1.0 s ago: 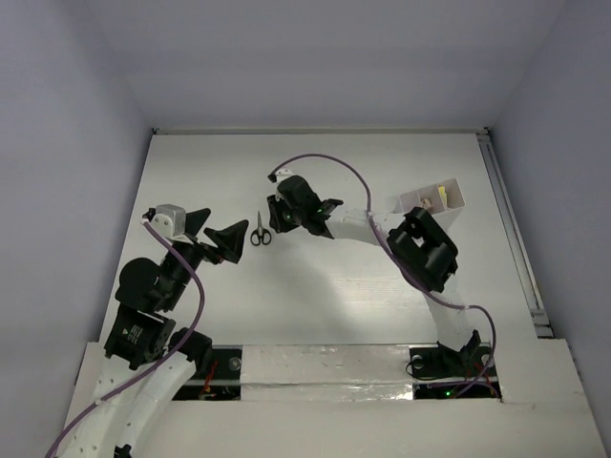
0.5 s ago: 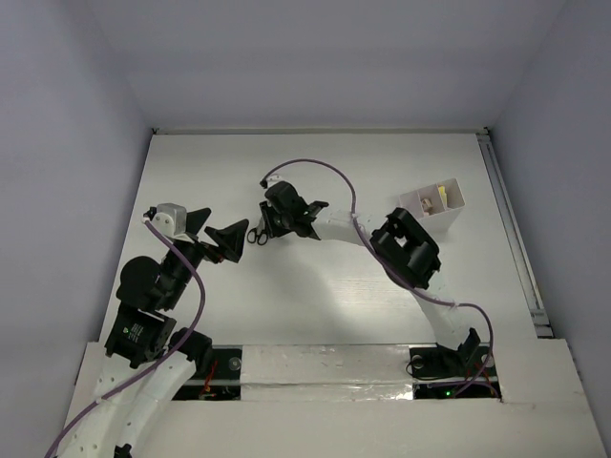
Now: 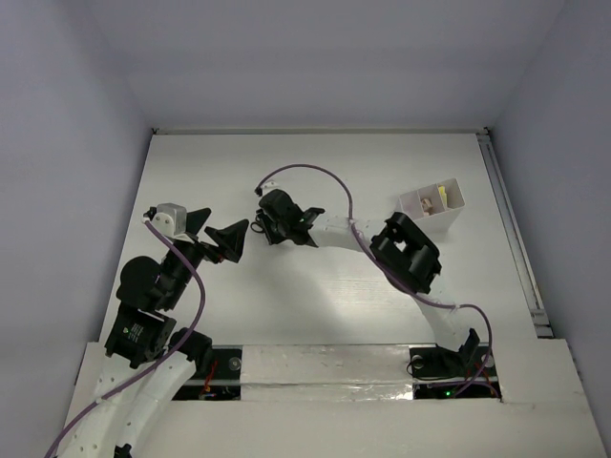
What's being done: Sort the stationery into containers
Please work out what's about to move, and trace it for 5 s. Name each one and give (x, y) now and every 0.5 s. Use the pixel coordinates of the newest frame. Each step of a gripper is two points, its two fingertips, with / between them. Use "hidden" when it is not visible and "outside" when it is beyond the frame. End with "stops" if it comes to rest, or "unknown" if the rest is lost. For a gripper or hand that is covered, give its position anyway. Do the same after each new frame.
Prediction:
black-handled scissors: (264, 227) (265, 227) (265, 226) (270, 224) (293, 222) (398, 165) hidden hidden hidden hidden (414, 201)
right gripper: (269, 240)/(261, 226) (268, 232)/(260, 220) (268, 224)/(260, 215) (273, 225)/(267, 217) (295, 226)/(290, 217) (396, 176)/(403, 175) (402, 198)/(412, 199) (399, 202)/(409, 203) (398, 199)/(410, 200) (405, 192)/(418, 194) (398, 189)/(413, 197)

